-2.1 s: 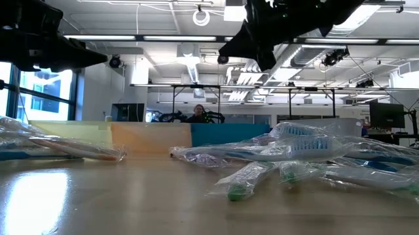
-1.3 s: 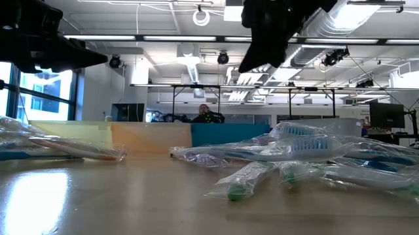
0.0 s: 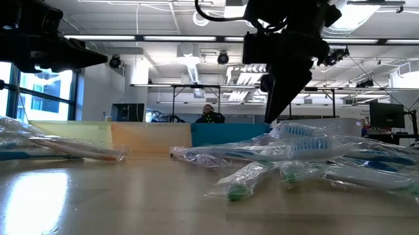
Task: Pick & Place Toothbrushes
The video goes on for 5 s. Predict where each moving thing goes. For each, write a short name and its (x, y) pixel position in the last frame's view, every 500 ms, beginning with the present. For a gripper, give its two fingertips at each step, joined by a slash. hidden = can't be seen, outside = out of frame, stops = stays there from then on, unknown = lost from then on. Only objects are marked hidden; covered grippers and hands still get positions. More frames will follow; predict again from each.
wrapped blue toothbrush: hidden hidden hidden hidden hidden (228, 44) (225, 43) (228, 66) (232, 81) (235, 95) (235, 115)
robot's right gripper: (270, 120)/(267, 123) (275, 148)/(273, 148) (276, 151)/(274, 151) (274, 154)/(274, 154) (263, 125)/(262, 125) (232, 55)/(232, 55) (225, 43)/(226, 44) (225, 69)/(226, 70) (232, 81)/(233, 81) (232, 108)/(233, 108) (234, 129)/(235, 129)

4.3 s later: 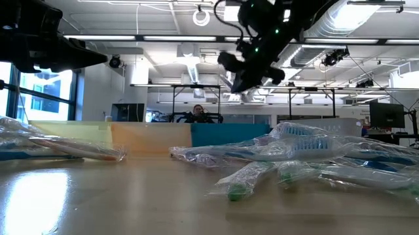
wrapped blue toothbrush: (234, 87) (235, 107) (236, 123) hidden hidden hidden hidden hidden hidden hidden hidden
robot's right gripper: (234, 93)/(235, 93) (233, 123)/(234, 123) (234, 129)/(238, 130) (231, 117)/(235, 118) (222, 93)/(222, 93) (230, 79)/(230, 79) (247, 81)/(247, 81) (246, 78)/(246, 79) (245, 78)/(246, 79) (256, 102)/(257, 104) (248, 124)/(250, 125)

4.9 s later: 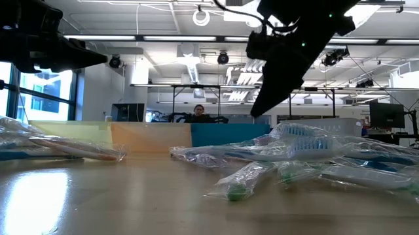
wrapped blue and white toothbrush: (223, 148) (223, 148) (224, 148) (223, 146) (220, 125) (216, 68) (229, 54) (234, 78) (233, 98) (233, 118) hidden
robot's right gripper: (251, 116)/(252, 117) (245, 129)/(247, 130) (253, 153)/(254, 152) (254, 153)/(254, 153) (247, 136)/(247, 136) (236, 69)/(237, 70) (241, 60)/(243, 61) (235, 84)/(237, 85) (234, 118)/(237, 119) (236, 126)/(238, 127) (232, 125)/(241, 128)

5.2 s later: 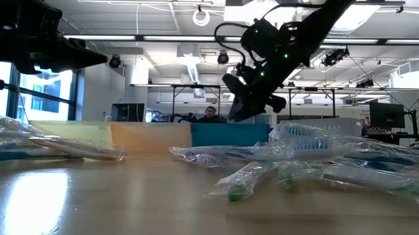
robot's left gripper: (105, 63)/(105, 63) (105, 64)/(105, 64) (101, 76)/(101, 76) (97, 96)/(97, 96) (82, 111)/(82, 111) (89, 111)/(76, 111) (91, 111)/(75, 111) (88, 118)/(73, 117) (73, 142)/(56, 142) (65, 151)/(47, 150) (68, 150)/(58, 149)
robot's right gripper: (229, 118)/(234, 119) (216, 87)/(216, 87) (218, 90)/(218, 90) stops

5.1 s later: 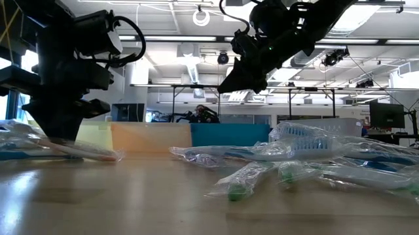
wrapped yellow toothbrush: (67, 148) (75, 143) (106, 119) (146, 72) (155, 53) (122, 75) (109, 100) (104, 114) (97, 129) (94, 136) hidden
wrapped orange toothbrush: hidden hidden (74, 132) (111, 124) (145, 149) stops
robot's left gripper: (66, 149)/(60, 149) (76, 145)/(75, 145) (108, 124)/(107, 124) (152, 69)/(151, 69) (159, 58)/(159, 58) (126, 76)/(126, 76) (114, 100)/(115, 100) (108, 114)/(108, 114) (102, 131)/(102, 132) (101, 134)/(105, 135) (111, 125)/(113, 126)
robot's right gripper: (218, 91)/(219, 91) (218, 91)/(218, 91) (219, 92)/(219, 92) (223, 96)/(223, 96) (227, 100)/(227, 100) stops

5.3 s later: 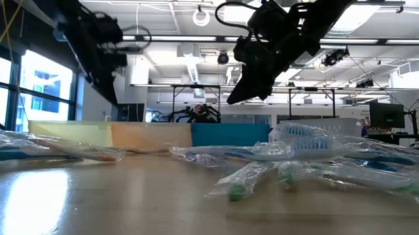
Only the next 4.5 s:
robot's left gripper: (114, 101)/(115, 102) (120, 65)/(117, 65) (118, 83)/(111, 83) (110, 112)/(102, 114) (113, 114)/(107, 116) (113, 115)/(113, 115) (111, 120)/(111, 120) (107, 138)/(107, 138) (105, 143)/(105, 143) (99, 154)/(99, 154)

